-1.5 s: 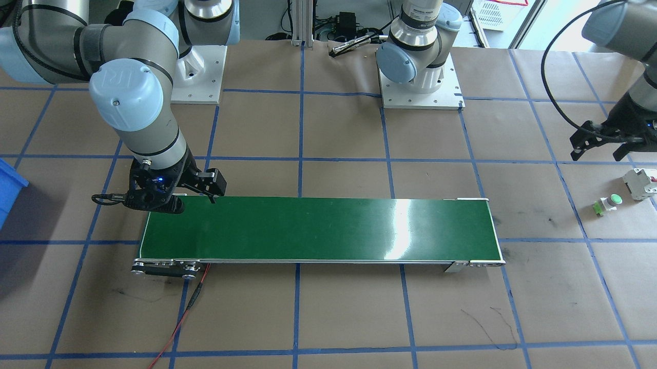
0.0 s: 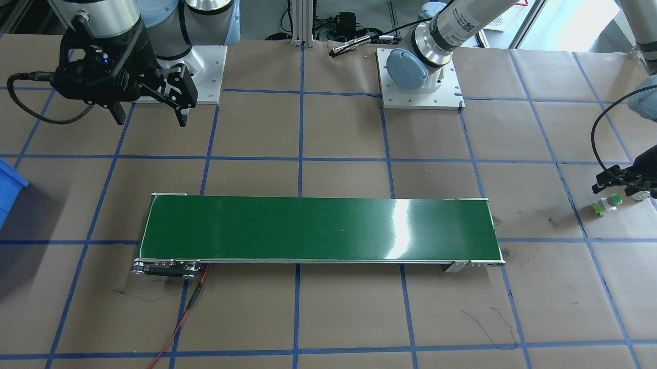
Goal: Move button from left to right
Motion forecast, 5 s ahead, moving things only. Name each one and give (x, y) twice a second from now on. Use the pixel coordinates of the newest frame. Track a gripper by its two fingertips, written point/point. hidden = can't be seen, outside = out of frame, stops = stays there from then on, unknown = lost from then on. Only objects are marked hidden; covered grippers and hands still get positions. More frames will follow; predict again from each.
green push button with white body: (607, 205) (607, 205) (612, 206) (623, 207) (584, 215) (532, 225) (501, 227) (484, 222) (461, 222) (438, 221) (416, 220)
left gripper: (183, 126)/(121, 124) (158, 129)/(96, 127) (140, 130)/(78, 127) (128, 131)/(65, 125) (134, 136)/(72, 131) (146, 141)/(84, 139) (153, 145)/(92, 144) (157, 147)/(96, 146) (157, 152)/(96, 152) (158, 158)/(96, 158) (161, 165)/(100, 166)
right gripper: (595, 193)/(630, 196) (595, 200)/(629, 202) (600, 204)/(633, 206) (610, 206)/(643, 208) (571, 213)/(605, 215) (519, 223)/(556, 223) (490, 224)/(527, 224) (477, 217)/(516, 217) (477, 196)/(520, 194) (477, 175)/(523, 171) (475, 155)/(525, 150)

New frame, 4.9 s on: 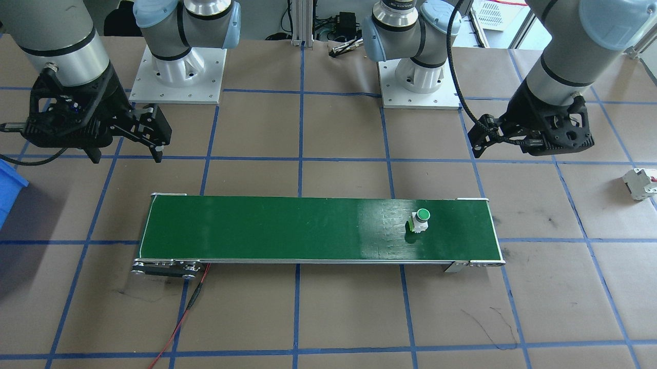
green push button with white body: (419, 220) (399, 220) (379, 220) (358, 220) (337, 219) (315, 219) (293, 219) (271, 219) (248, 220) (225, 220) (168, 219)
left gripper: (158, 162)/(97, 163) (176, 184)/(118, 186) (192, 199)/(136, 201) (206, 210)/(153, 213) (216, 219)/(163, 222) (213, 220)/(160, 224) (209, 222)/(157, 225) (211, 222)/(160, 226) (223, 220)/(175, 225) (234, 219)/(190, 225) (188, 217)/(149, 223)
right gripper: (476, 157)/(527, 152) (464, 144)/(514, 138) (463, 135)/(513, 129) (465, 129)/(516, 123) (466, 125)/(517, 120) (467, 129)/(518, 124) (467, 134)/(518, 128) (467, 137)/(518, 130) stops

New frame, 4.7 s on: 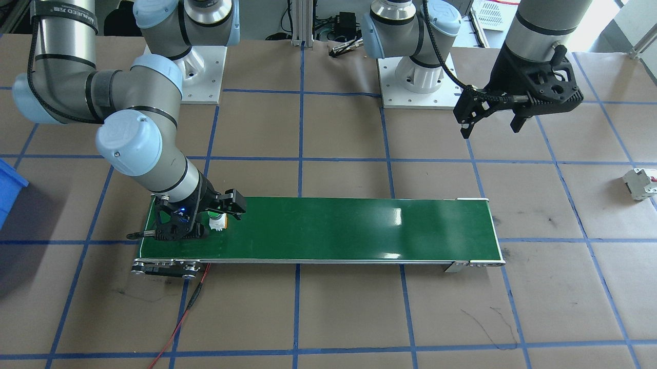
green push button with white body: (217, 220) (140, 218) (63, 216) (8, 214) hidden hidden hidden hidden hidden hidden hidden
left gripper: (238, 218)/(195, 224) (160, 217)/(123, 221) (81, 215)/(51, 218) (26, 214)/(0, 216) outside outside outside outside outside outside outside
right gripper: (465, 138)/(515, 132) (465, 143)/(515, 136) (466, 147)/(515, 141) (467, 150)/(516, 144) (468, 153)/(518, 146) (469, 159)/(519, 152) (470, 171)/(519, 164) (464, 166)/(512, 160) (454, 150)/(502, 145) (446, 146)/(495, 143) (439, 144)/(488, 142)

